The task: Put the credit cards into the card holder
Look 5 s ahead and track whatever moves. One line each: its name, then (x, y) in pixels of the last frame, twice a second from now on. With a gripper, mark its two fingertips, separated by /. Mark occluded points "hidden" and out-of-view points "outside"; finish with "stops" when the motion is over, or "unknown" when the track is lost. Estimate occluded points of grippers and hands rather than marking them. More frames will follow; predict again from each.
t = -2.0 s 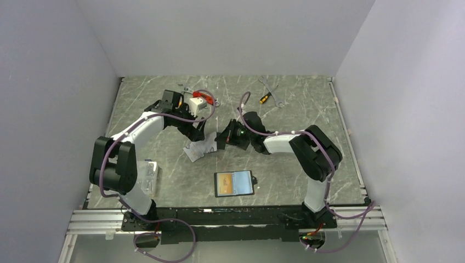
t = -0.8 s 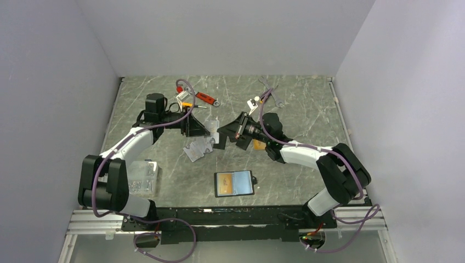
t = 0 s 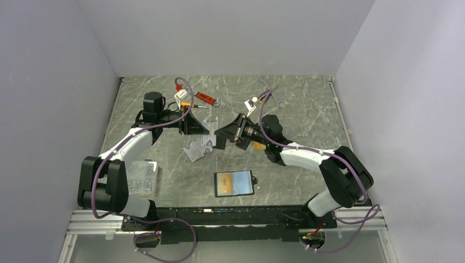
silver credit card: (210, 132) (209, 134) (208, 136) (208, 138) (207, 138) (207, 139) (207, 139) (207, 139) (207, 140) (208, 144) (208, 149)
robot's left gripper: (209, 132)/(209, 132) (208, 130)/(208, 130) (208, 130)/(208, 131) (207, 125)/(207, 126) (206, 126)/(206, 126) (204, 122)/(204, 122) (203, 123)/(203, 124) (202, 126)/(203, 126) (202, 126)/(202, 126) (201, 120)/(201, 120) (194, 116)/(194, 116)
robot's right gripper: (215, 132)/(215, 132) (211, 134)/(214, 134) (209, 137)/(209, 137) (207, 143)/(208, 143) (208, 144)/(208, 144) (208, 144)/(208, 144) (208, 145)/(208, 145) (208, 146)/(208, 146) (208, 146)/(208, 146) (208, 147)/(208, 147) (211, 154)/(212, 154)

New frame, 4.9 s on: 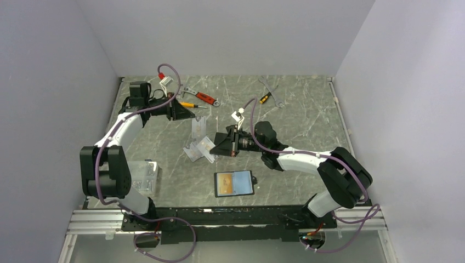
silver credit card: (207, 149) (214, 152) (221, 154) (227, 145) (226, 141) (222, 140) (222, 136) (222, 139) (228, 147) (246, 173) (252, 186)
robot's left gripper: (195, 115)/(195, 115) (198, 132)/(198, 132) (193, 137)/(202, 138) (214, 135)/(217, 144) (218, 143)/(219, 149) (218, 140)/(218, 142) (216, 137)/(216, 137) (215, 140)/(215, 140) (220, 145)/(220, 151) (222, 174)/(222, 187) (220, 177)/(218, 190)
robot's right gripper: (210, 151)/(210, 151) (217, 155)/(217, 155) (224, 157)/(224, 157) (230, 147)/(230, 147) (229, 142)/(229, 142) (223, 142)/(223, 142) (220, 144)/(222, 143) (221, 137)/(221, 137) (229, 144)/(229, 144) (250, 174)/(250, 174) (252, 184)/(252, 184)

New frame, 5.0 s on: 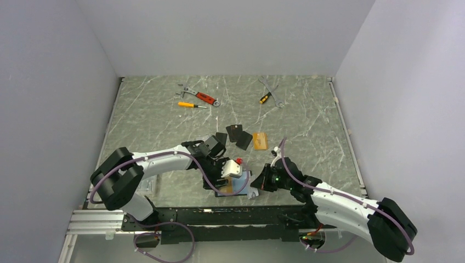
robot's left gripper: (220, 177)/(218, 190) (221, 174)/(220, 186) (218, 173)/(217, 184) (214, 173)/(214, 183) stops

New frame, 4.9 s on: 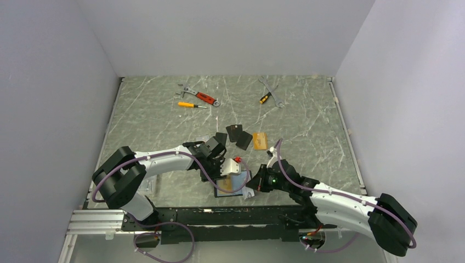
silver credit card: (248, 188) (242, 185) (236, 185) (227, 184) (229, 181) (236, 179) stops
robot's left gripper: (213, 175)/(213, 181) (213, 175)/(213, 180) (210, 169)/(210, 175) (210, 169)/(209, 175) (208, 170)/(208, 176) (213, 182)/(211, 189) (218, 186)/(216, 192) (218, 188)/(217, 192) (218, 188)/(217, 191) (215, 184)/(214, 187) (217, 181)/(215, 185)
robot's right gripper: (247, 184)/(247, 184) (242, 182)/(243, 182) (234, 181)/(234, 181) (225, 182)/(225, 182) (228, 163)/(228, 163) (240, 176)/(240, 176) (238, 175)/(238, 175) (236, 174)/(236, 174) (236, 174)/(236, 174) (234, 178)/(234, 178) (236, 173)/(236, 173)

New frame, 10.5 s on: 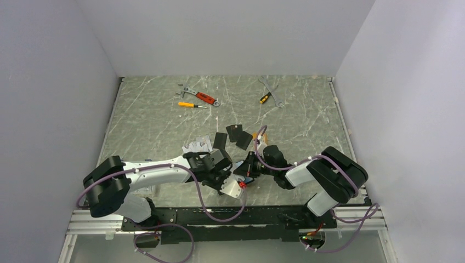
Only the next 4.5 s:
robot's left gripper: (218, 181)/(218, 181) (218, 183)/(218, 183) (218, 183)/(218, 183) (218, 183)/(218, 183) (218, 183)/(218, 183) (218, 183)/(218, 183) (216, 177)/(216, 177) (198, 163)/(198, 164) (184, 143)/(191, 163) (177, 139)/(186, 155)
robot's right gripper: (234, 172)/(234, 172) (232, 171)/(232, 171) (232, 172)/(232, 172) (228, 175)/(229, 176) (231, 173)/(238, 174) (226, 176)/(234, 176) (223, 178)/(233, 177) (215, 180)/(230, 178) (211, 184)/(232, 180) (213, 186)/(231, 181)

